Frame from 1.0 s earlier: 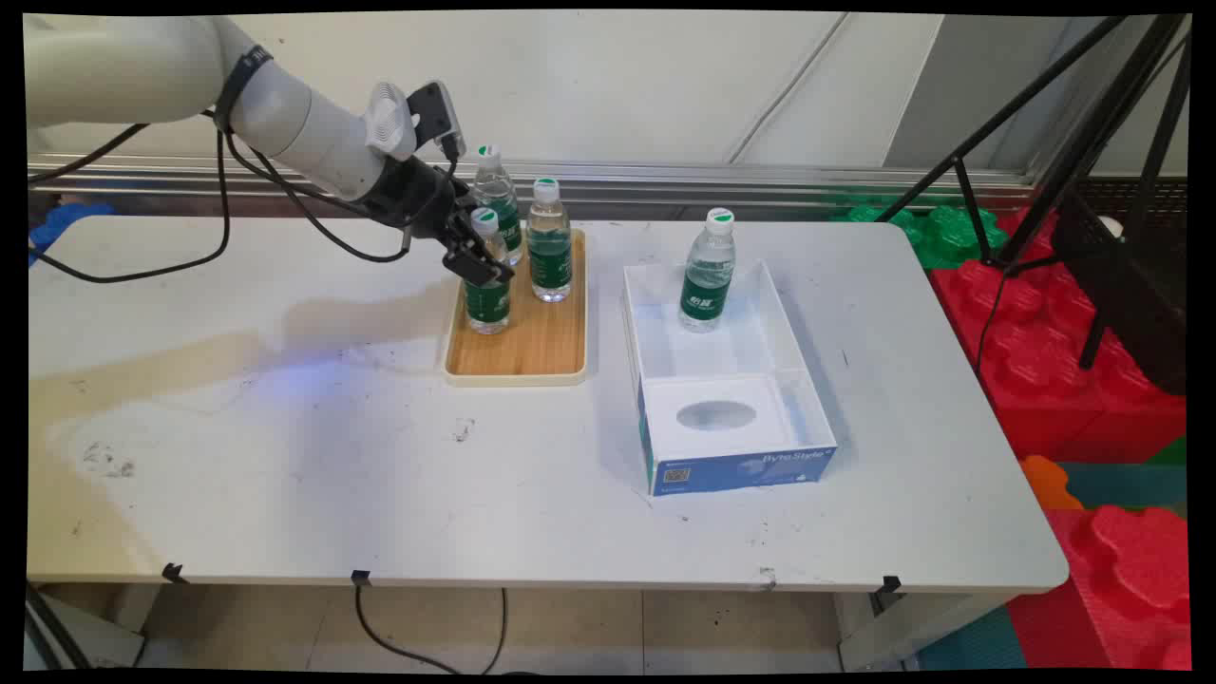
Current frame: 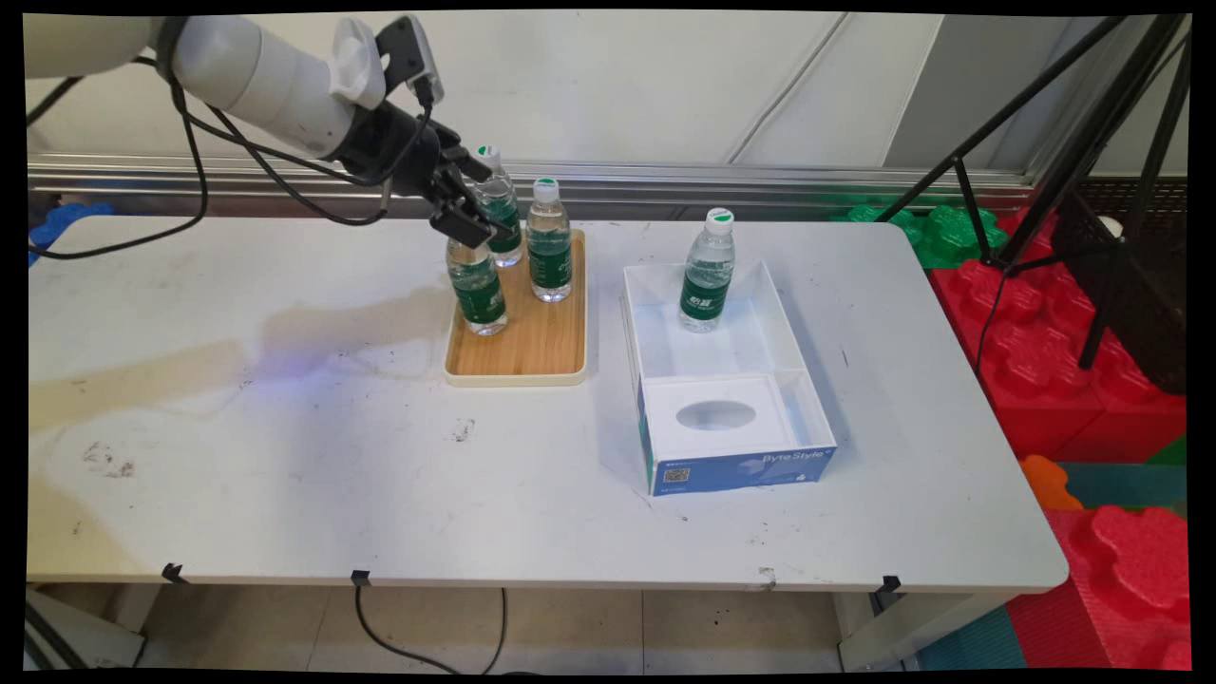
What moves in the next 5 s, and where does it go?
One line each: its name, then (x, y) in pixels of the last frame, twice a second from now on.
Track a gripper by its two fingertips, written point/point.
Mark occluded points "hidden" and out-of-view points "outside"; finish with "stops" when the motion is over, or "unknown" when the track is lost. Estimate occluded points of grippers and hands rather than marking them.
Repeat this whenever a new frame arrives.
water bottle with green label: (707, 276) (707, 276) (707, 276) (707, 276) (707, 276) (707, 276) (707, 276) (708, 273) (707, 258) (712, 208) (666, 164)
robot gripper: (484, 241)/(488, 173) (523, 236)/(519, 166) (578, 239)/(561, 170) (634, 244)/(607, 176) (687, 252)/(656, 190) (722, 263)/(690, 204) (737, 277)/(706, 219) (739, 279)/(722, 243) (735, 261)/(724, 232) (735, 209)/(724, 180) (693, 162)/(685, 132)

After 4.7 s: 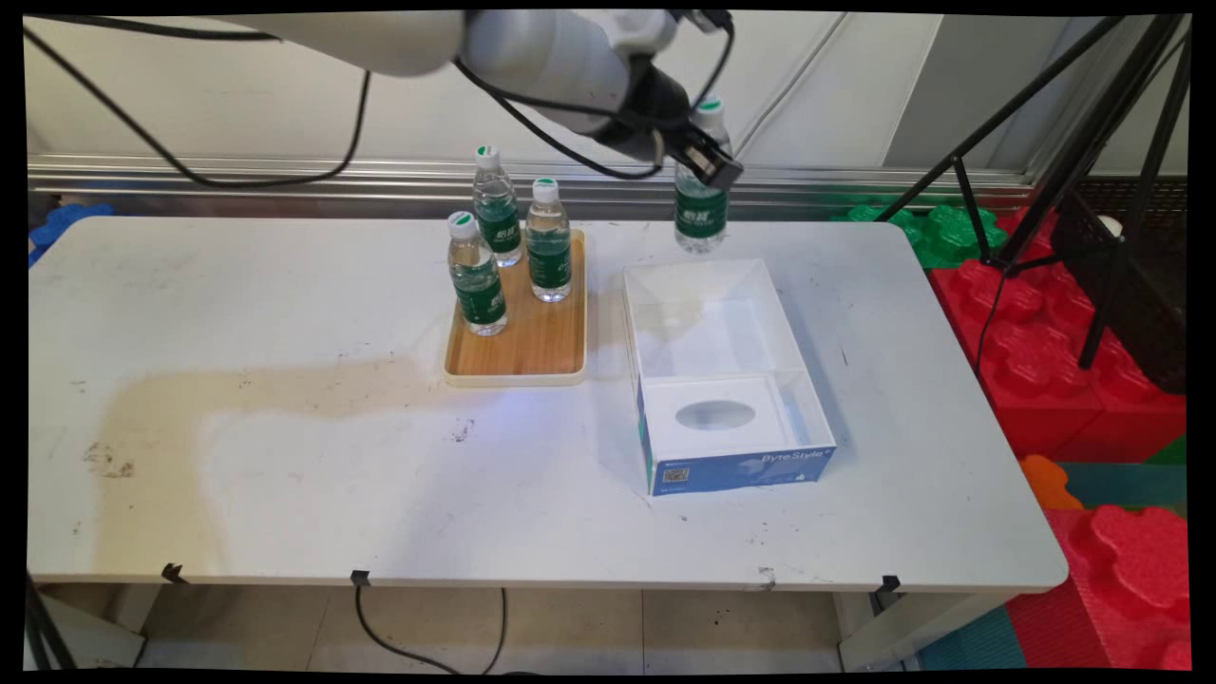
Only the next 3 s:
water bottle with green label: (703, 184) (634, 147) (587, 173) (558, 216) (552, 264) (550, 293) (549, 304)
robot gripper: (732, 181)/(720, 152) (659, 147)/(654, 115) (607, 176)/(610, 147) (575, 220)/(583, 195) (567, 268)/(576, 246) (565, 299)/(573, 278) (564, 312)/(572, 291)

